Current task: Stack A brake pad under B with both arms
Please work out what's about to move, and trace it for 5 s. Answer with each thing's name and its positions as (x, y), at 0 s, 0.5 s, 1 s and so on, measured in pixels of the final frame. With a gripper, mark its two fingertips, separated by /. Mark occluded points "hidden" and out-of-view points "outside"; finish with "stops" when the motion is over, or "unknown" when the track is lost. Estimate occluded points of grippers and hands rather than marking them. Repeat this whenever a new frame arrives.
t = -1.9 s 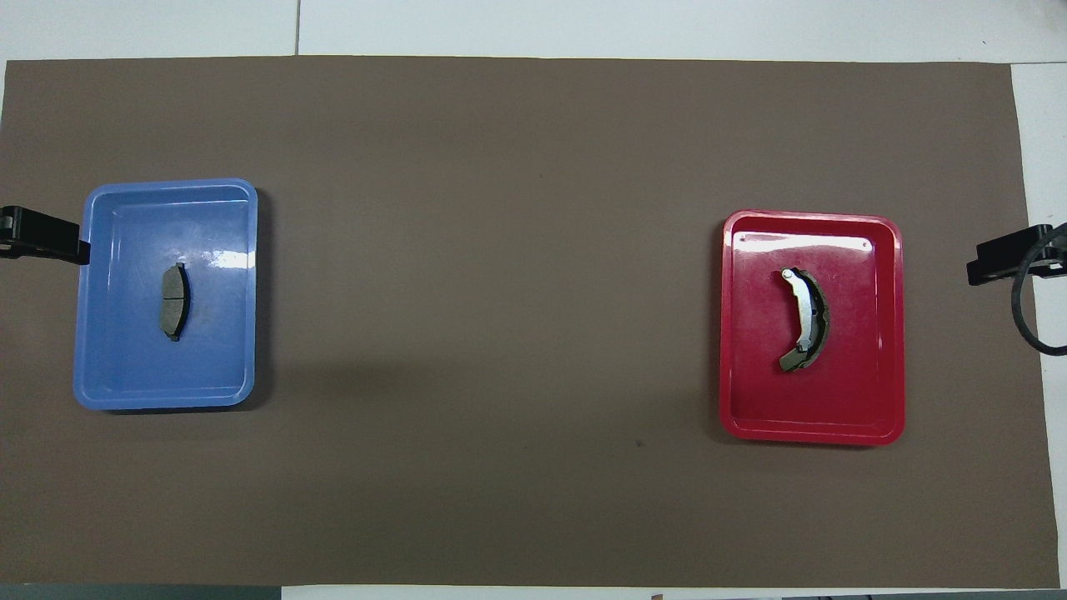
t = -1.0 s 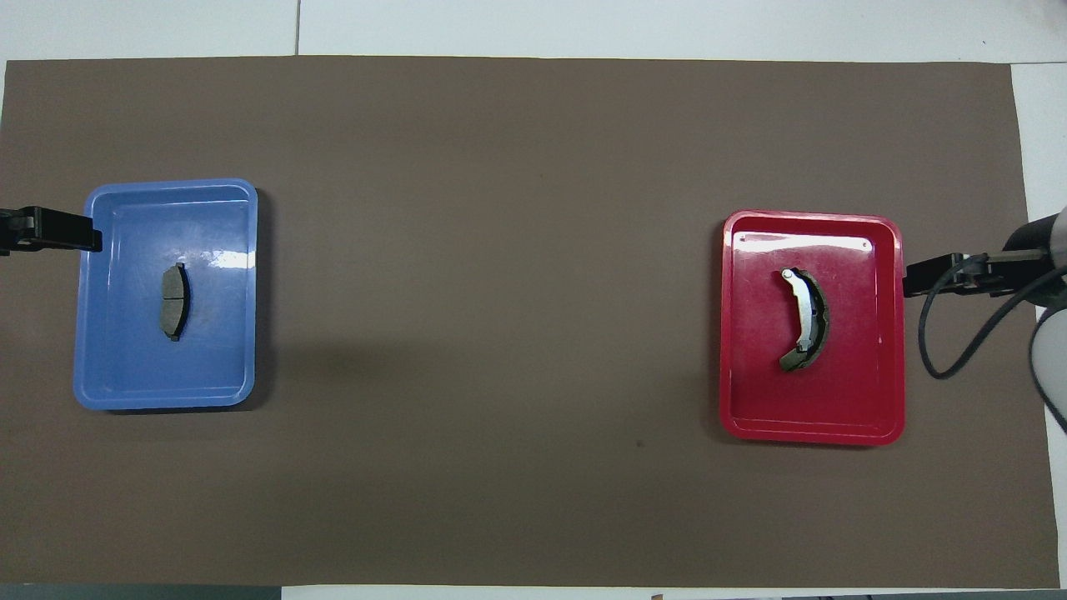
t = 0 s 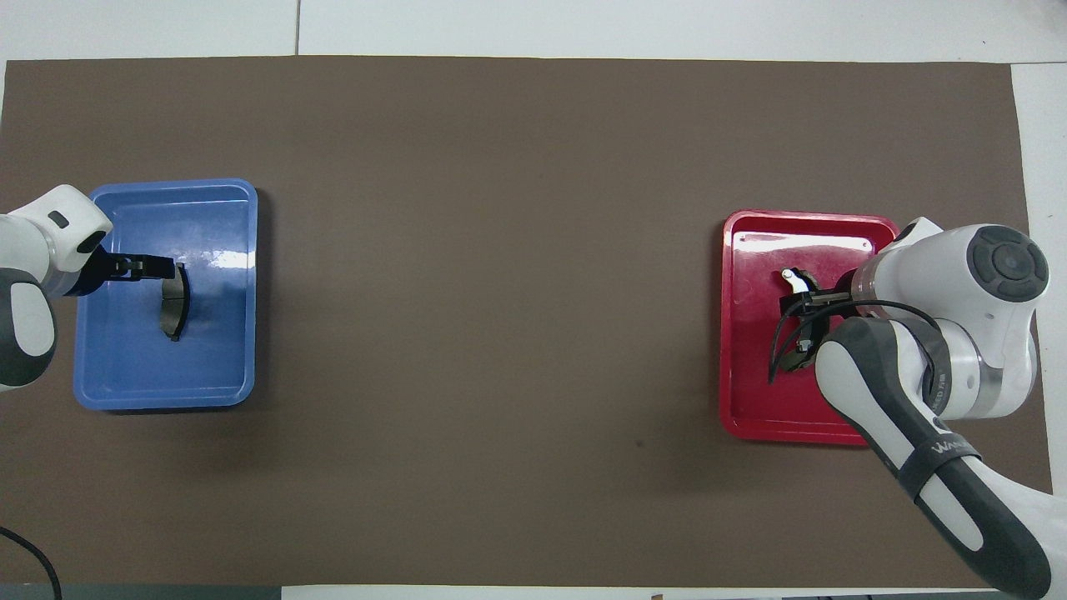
small dark brake pad: (173, 300) (173, 300) (173, 300) (164, 288) (304, 289) (448, 294) (473, 295) stops
curved brake shoe with silver rib: (805, 318) (805, 318) (805, 318) (805, 318) (859, 297) (907, 278) (886, 283) (807, 285) (640, 292) (509, 294) (488, 285)
robot's left gripper: (159, 266)/(99, 267) (184, 289)/(130, 290) (189, 297)/(145, 298) (165, 287)/(142, 287) (300, 270)/(274, 271) (462, 287)/(439, 289) (484, 283)/(452, 287) (398, 245)/(335, 256) (233, 237)/(160, 245) (68, 253)/outside (69, 262)/outside
robot's right gripper: (847, 305)/(788, 309) (837, 315)/(784, 318) (828, 318)/(789, 320) (821, 319)/(795, 320) (854, 291)/(824, 293) (943, 276)/(906, 280) (908, 276)/(872, 281) (851, 283)/(817, 288) (617, 291)/(585, 291) (530, 296)/(502, 298) (511, 277)/(485, 278)

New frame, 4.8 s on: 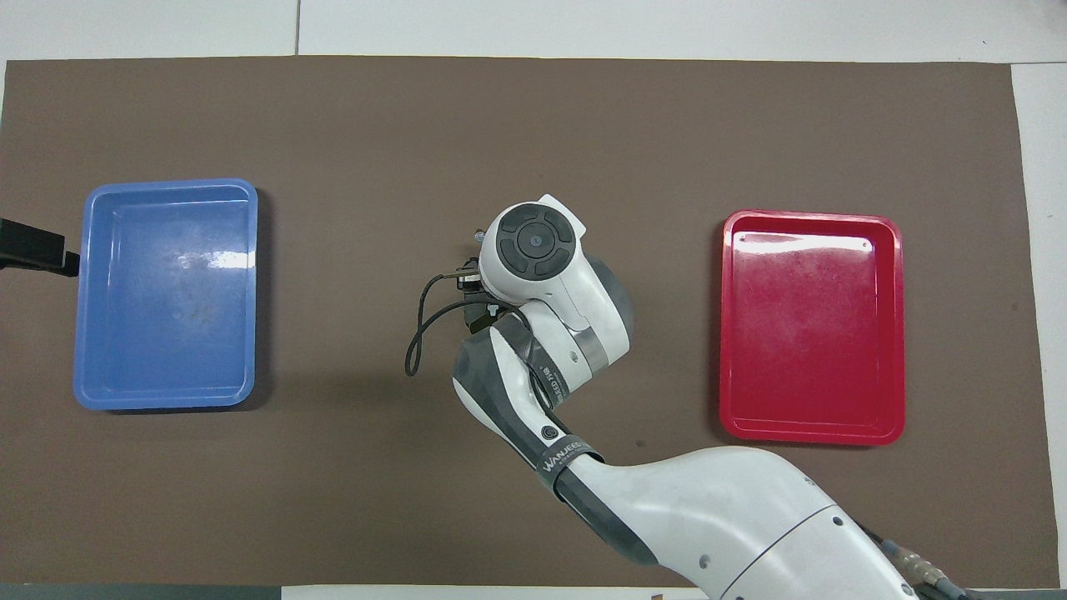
curved brake shoe with silver rib: (495, 283) (475, 288) (475, 288) (481, 286) (478, 288) (473, 294) stops
robot's right gripper: (517, 283)/(491, 284) (495, 287)/(468, 290) (494, 286)/(467, 289) (504, 284)/(478, 286) (501, 287)/(475, 288) (495, 294)/(469, 295) (498, 302)/(453, 301) (548, 259)/(483, 252) (837, 214)/(756, 214) outside/(974, 249) (1060, 263)/(966, 262)

